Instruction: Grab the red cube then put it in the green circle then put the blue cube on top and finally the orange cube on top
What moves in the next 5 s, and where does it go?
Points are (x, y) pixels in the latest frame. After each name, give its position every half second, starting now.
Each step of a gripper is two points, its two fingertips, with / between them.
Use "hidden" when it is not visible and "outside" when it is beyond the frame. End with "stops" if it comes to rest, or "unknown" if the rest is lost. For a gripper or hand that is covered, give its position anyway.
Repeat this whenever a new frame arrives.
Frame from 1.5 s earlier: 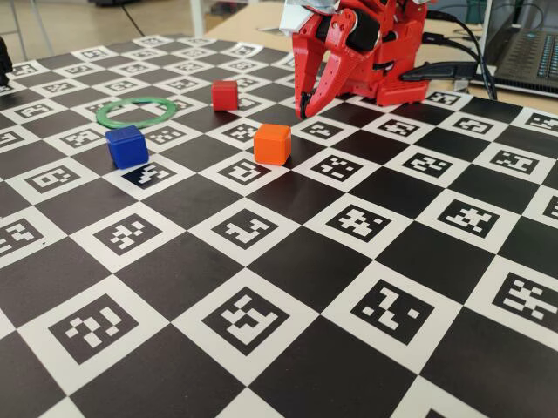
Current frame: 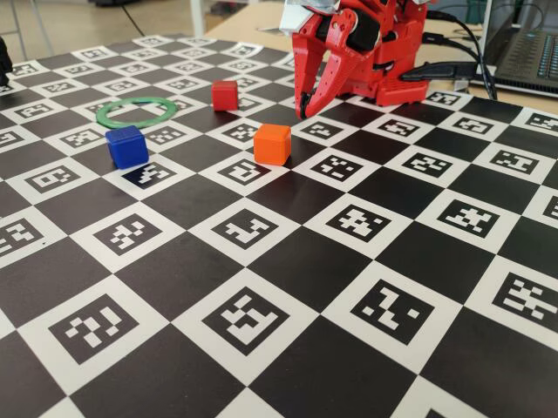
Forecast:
red robot gripper: (308, 116)/(301, 118) (311, 116)/(303, 118) (313, 117)/(306, 119) (316, 118)/(309, 119) (298, 12)/(295, 14) outside outside outside (200, 93)/(242, 83) (201, 99)/(240, 87) (202, 104)/(239, 91)

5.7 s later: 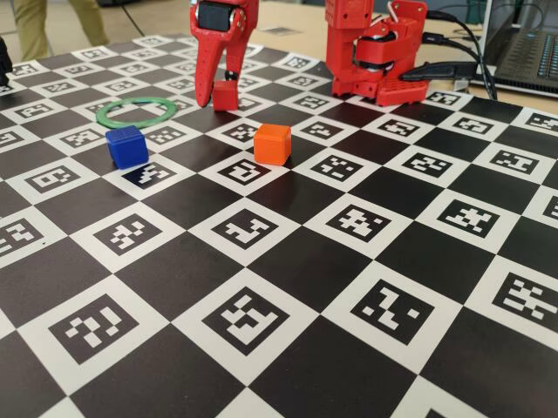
red cube: (225, 96) (225, 96) (225, 96) (225, 96) (225, 96) (224, 94) (212, 72) (197, 44) (173, 36) (143, 42) (129, 63)
red robot gripper: (203, 106)/(231, 92) (216, 109)/(233, 93) (221, 112)/(235, 95) (217, 113)/(230, 96) (214, 113)/(227, 96) (212, 109)/(224, 94) (197, 85)/(213, 71) (178, 57)/(200, 44) (152, 49)/(179, 37) (121, 54)/(152, 44) (107, 74)/(138, 64)

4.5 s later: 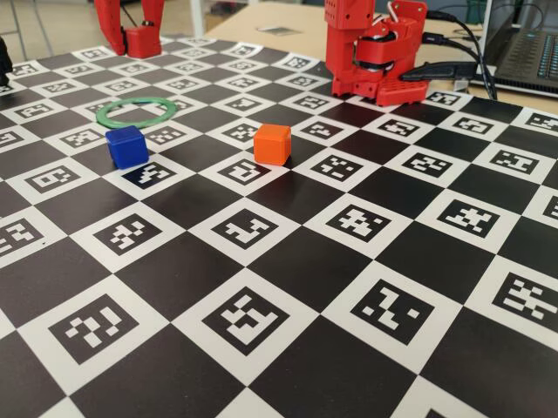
red cube: (143, 42) (129, 63) (129, 76) (133, 88) (133, 95) (134, 99) stops
red robot gripper: (121, 54)/(152, 44) (107, 74)/(138, 64) (107, 87)/(138, 77) (112, 99)/(141, 88) (113, 105)/(142, 94) (114, 108)/(144, 98) (99, 111)/(145, 98) (82, 95)/(142, 86) (72, 58)/(138, 57) (71, 0)/(138, 8) outside

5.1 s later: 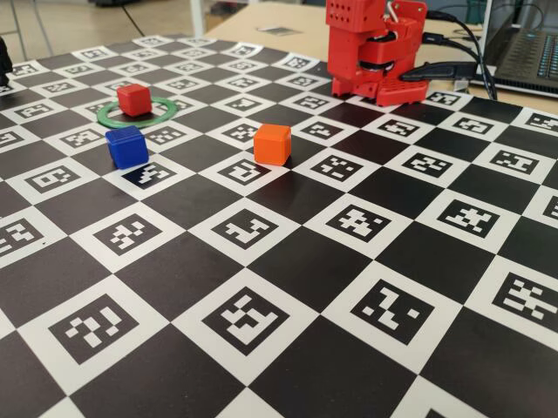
blue cube: (127, 147) (127, 147) (127, 147) (127, 147) (127, 147) (127, 147) (127, 147) (127, 147) (127, 147) (130, 147) (130, 136)
red robot gripper: outside outside outside (87, 163)/(172, 138) (68, 165)/(158, 141) (64, 164)/(157, 143) (61, 163)/(157, 145) (58, 166)/(156, 150) (71, 168)/(153, 152) (99, 165)/(152, 151) (108, 152)/(150, 140)

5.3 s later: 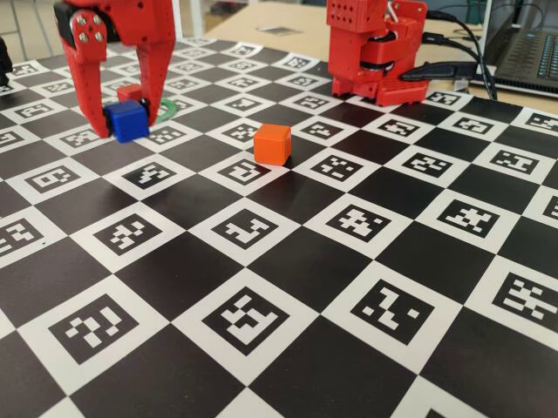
blue cube: (127, 121) (124, 41) hidden hidden (140, 10) (126, 37) (128, 54) (129, 65) (131, 69) (131, 71) (132, 74)
red robot gripper: (104, 138)/(148, 125) (99, 57)/(145, 48) outside outside (120, 23)/(154, 11) (106, 50)/(141, 40) (110, 67)/(142, 58) (111, 78)/(143, 69) (113, 83)/(146, 73) (113, 85)/(146, 76) (113, 87)/(146, 78)

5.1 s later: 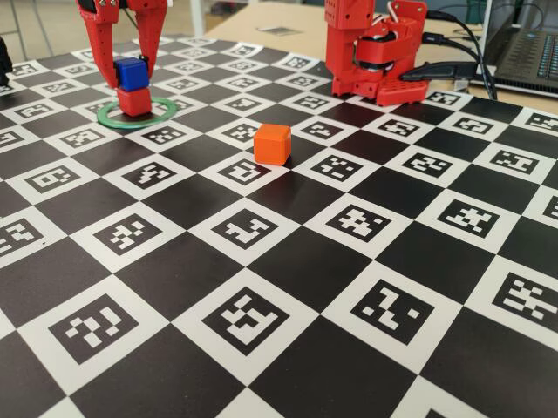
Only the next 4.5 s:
red robot gripper: (113, 87)/(146, 78) (103, 89)/(146, 78) (86, 88)/(145, 78) (78, 72)/(150, 64) outside outside (152, 30)/(236, 19) (209, 89)/(282, 66) (224, 133)/(289, 106) (229, 153)/(292, 129)

